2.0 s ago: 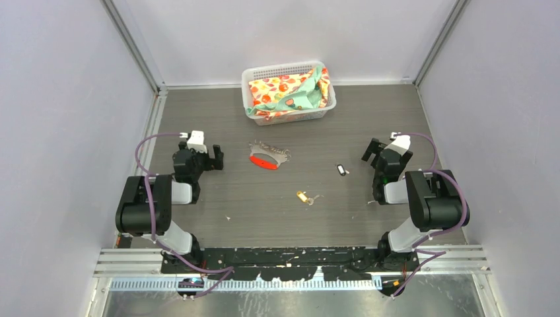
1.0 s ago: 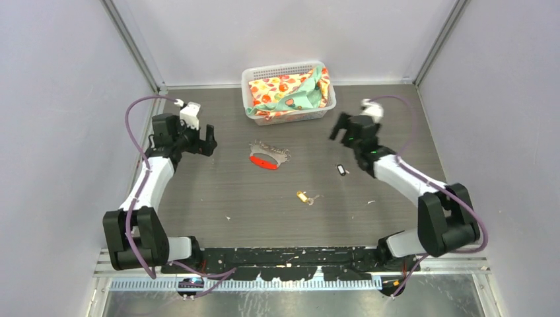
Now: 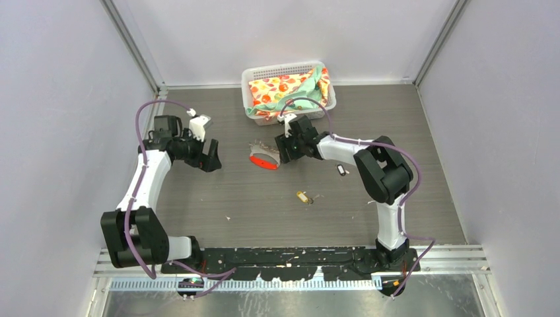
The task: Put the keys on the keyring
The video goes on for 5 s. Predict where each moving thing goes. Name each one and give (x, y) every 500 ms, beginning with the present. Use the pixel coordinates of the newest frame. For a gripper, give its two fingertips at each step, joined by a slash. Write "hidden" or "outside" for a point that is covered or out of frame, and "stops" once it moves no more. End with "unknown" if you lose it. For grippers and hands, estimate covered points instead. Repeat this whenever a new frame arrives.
metal keyring holder with red handle: (268, 156) (268, 156) (266, 157) (258, 161) (253, 187) (256, 199) (255, 202) (246, 208) (247, 210) stops
robot's left gripper: (203, 157)/(220, 165) (203, 157)/(220, 165) (205, 159)/(221, 168) (213, 162)/(226, 177) (225, 171)/(233, 188) (231, 177)/(235, 194) (236, 180)/(239, 200) (236, 181)/(238, 196) (237, 186)/(237, 196) (237, 190)/(237, 193) (237, 197)/(237, 198)
robot's right gripper: (282, 158)/(294, 152) (286, 158)/(291, 156) (286, 160)/(286, 160) (274, 156)/(274, 156) (255, 171)/(255, 171) (247, 179)/(247, 179) (241, 183)/(241, 183) (238, 188)/(238, 188) (239, 192)/(239, 192) (237, 194)/(237, 194) (236, 201)/(236, 201)

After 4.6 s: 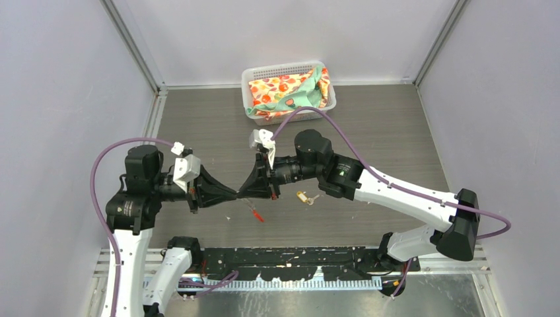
metal keyring holder with red handle: (253, 209) (249, 213) (246, 216) (248, 209) (249, 196) (243, 211) (250, 230) (265, 250) (267, 245) (272, 228) (276, 211)
robot's left gripper: (237, 193)/(237, 194) (237, 197)/(237, 198) (238, 194)/(238, 195) (238, 185)/(238, 186) (238, 180)/(238, 180) (238, 181)/(238, 182) (238, 184)/(238, 184) (237, 182)/(239, 199) (234, 186)/(236, 204) (233, 186)/(235, 204) (234, 194)/(236, 208)
robot's right gripper: (237, 195)/(237, 195) (236, 201)/(236, 201) (236, 199)/(236, 199) (236, 196)/(237, 189) (248, 192)/(254, 168) (245, 194)/(247, 178) (241, 189)/(242, 178) (264, 226)/(269, 208) (266, 236)/(268, 229) (272, 203)/(272, 203) (274, 199)/(282, 190)

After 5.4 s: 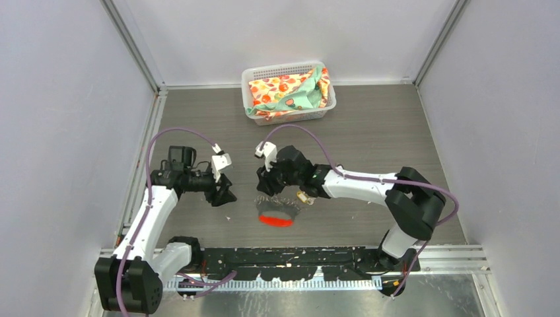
metal keyring holder with red handle: (277, 212) (277, 212) (275, 211) (275, 211) (275, 211) (275, 211) (276, 211) (245, 207) (256, 220) (243, 222) (233, 222)
robot's left gripper: (232, 186)/(236, 198) (231, 187)/(236, 198) (231, 188)/(235, 199) (231, 189)/(235, 198) (229, 187)/(235, 195) (230, 187)/(235, 195) (230, 188)/(235, 196) (235, 189)/(237, 201) (237, 194)/(238, 209) (239, 196)/(239, 204) (239, 202)/(239, 204)
robot's right gripper: (258, 188)/(263, 182) (257, 206)/(261, 200) (253, 204)/(258, 198) (251, 198)/(257, 190) (249, 207)/(254, 200) (253, 202)/(255, 199) (256, 198)/(256, 198) (249, 194)/(249, 194) (242, 202)/(242, 202) stops

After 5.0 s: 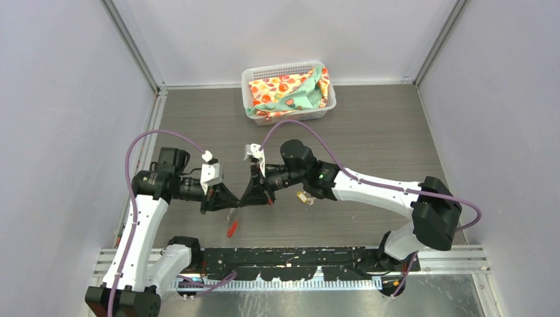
metal keyring holder with red handle: (233, 222) (250, 212) (247, 204) (238, 200) (237, 204) (243, 209) (243, 209) (244, 205) (244, 208) stops
robot's left gripper: (239, 202)/(239, 204) (240, 197)/(240, 197) (238, 186)/(238, 187) (237, 184)/(237, 184) (237, 187)/(237, 188) (238, 187)/(238, 188) stops
robot's right gripper: (239, 204)/(239, 204) (242, 200)/(242, 189) (271, 184)/(271, 165) (252, 202)/(252, 189) (240, 188)/(241, 180) (239, 187)/(240, 179) (242, 192)/(244, 180) (243, 196)/(243, 184) (238, 189)/(238, 188) (243, 188)/(243, 188) (247, 193)/(247, 193)

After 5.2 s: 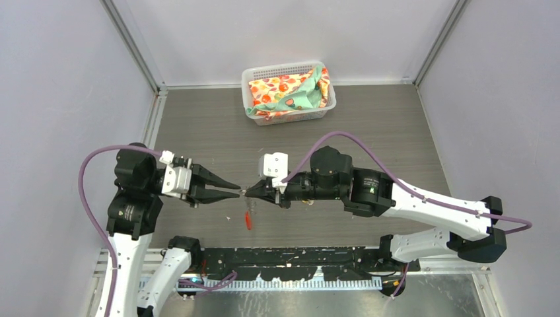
metal keyring holder with red handle: (248, 210) (250, 209) (249, 208) (247, 210) (247, 209) (252, 196) stops
robot's left gripper: (241, 187)/(240, 193) (241, 185)/(240, 194) (242, 186)/(241, 193) (241, 189)/(241, 189) (243, 186)/(243, 187) (249, 175)/(249, 176) (250, 175)/(250, 176) (248, 182)/(248, 182) stops
robot's right gripper: (246, 192)/(246, 192) (246, 192)/(246, 192) (243, 191)/(243, 191) (242, 191)/(242, 191) (246, 188)/(250, 171) (313, 185)/(330, 179) (334, 177)/(349, 174) (331, 161)/(342, 160) (328, 158)/(340, 157) (329, 163)/(341, 163) (330, 164)/(335, 165)

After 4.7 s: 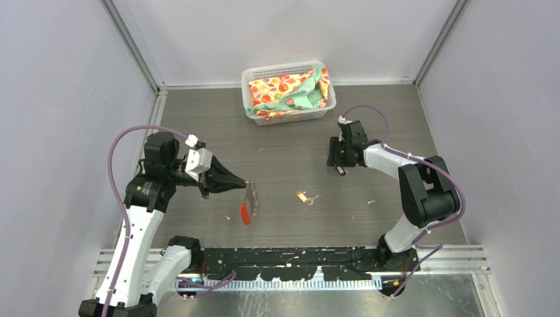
key with black tag: (340, 170) (337, 169) (337, 169) (338, 169) (338, 169) (338, 168) (333, 165) (307, 164) (294, 174) (268, 186) (262, 195)
robot's right gripper: (329, 164)/(339, 164) (330, 164)/(334, 165) (328, 162)/(329, 162) (327, 156)/(339, 156) (327, 169)/(339, 166) (329, 168)/(336, 165) (327, 161)/(327, 161) (302, 160)/(302, 160) (289, 172)/(289, 172) (274, 203)/(274, 203) (272, 197)/(277, 189)

